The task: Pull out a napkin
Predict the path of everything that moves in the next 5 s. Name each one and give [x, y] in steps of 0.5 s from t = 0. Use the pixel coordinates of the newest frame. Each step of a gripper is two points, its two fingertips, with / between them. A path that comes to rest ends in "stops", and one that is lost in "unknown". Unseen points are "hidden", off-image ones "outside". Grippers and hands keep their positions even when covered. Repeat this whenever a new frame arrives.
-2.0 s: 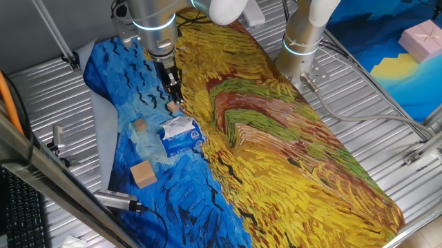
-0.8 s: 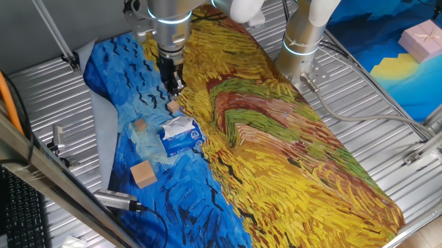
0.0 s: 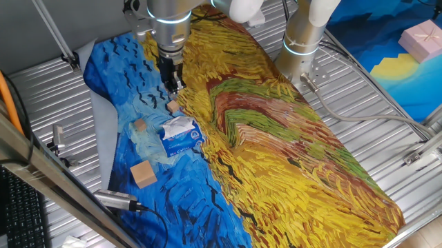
gripper: [170, 95]/[170, 95] [170, 95]/[170, 95] [170, 95]/[170, 95] [165, 102]/[165, 102] [163, 102]/[163, 102] [162, 108]/[162, 108] [164, 113]/[164, 113] [166, 117]/[166, 117] [166, 118]/[166, 118] [167, 118]/[166, 117] [169, 122]/[164, 114]

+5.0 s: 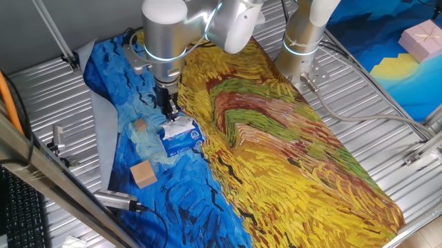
gripper: [169, 122]/[164, 114] [167, 118]/[166, 117] [166, 118]/[166, 118] [167, 118]/[167, 118] [167, 118]/[167, 118] [169, 117]/[169, 117] [169, 116]/[169, 116] [169, 117]/[169, 117] [167, 118]/[167, 118] [167, 119]/[167, 119] [168, 123]/[168, 123]

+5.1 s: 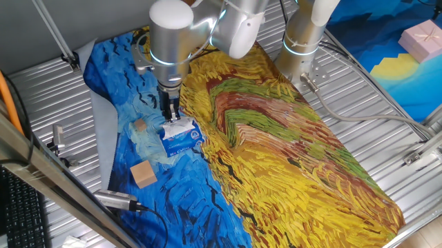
gripper: [168, 123]/[168, 123] [166, 123]/[166, 123] [167, 124]/[167, 124] [167, 124]/[167, 124] [167, 124]/[167, 124] [168, 127]/[166, 123] [165, 129]/[164, 125] stops

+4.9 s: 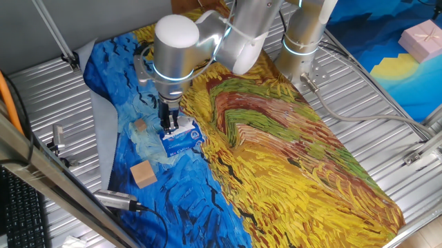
gripper: [166, 133]/[165, 128] [165, 130]/[164, 125] [162, 132]/[161, 128] [162, 135]/[160, 126] [162, 138]/[161, 129] [163, 139]/[161, 130] [163, 133]/[163, 133] [161, 131]/[161, 131] [162, 123]/[162, 123] [163, 125]/[163, 125] [165, 128]/[165, 127]

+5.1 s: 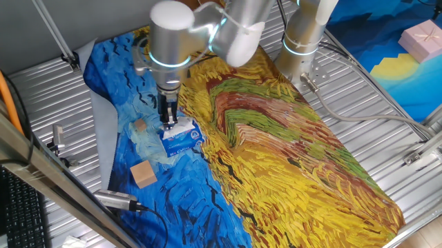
white napkin: [178, 127] [178, 127] [178, 127] [178, 127] [176, 127] [172, 126] [169, 126] [169, 123] [169, 119] [169, 116] [169, 116]
gripper: [166, 128]/[165, 127] [166, 133]/[164, 124] [167, 135]/[164, 124] [167, 132]/[166, 129] [163, 124]/[163, 124] [161, 117]/[161, 117] [162, 113]/[162, 113] [163, 113]/[163, 113] [162, 107]/[162, 107] [162, 103]/[162, 103] [162, 103]/[162, 103]

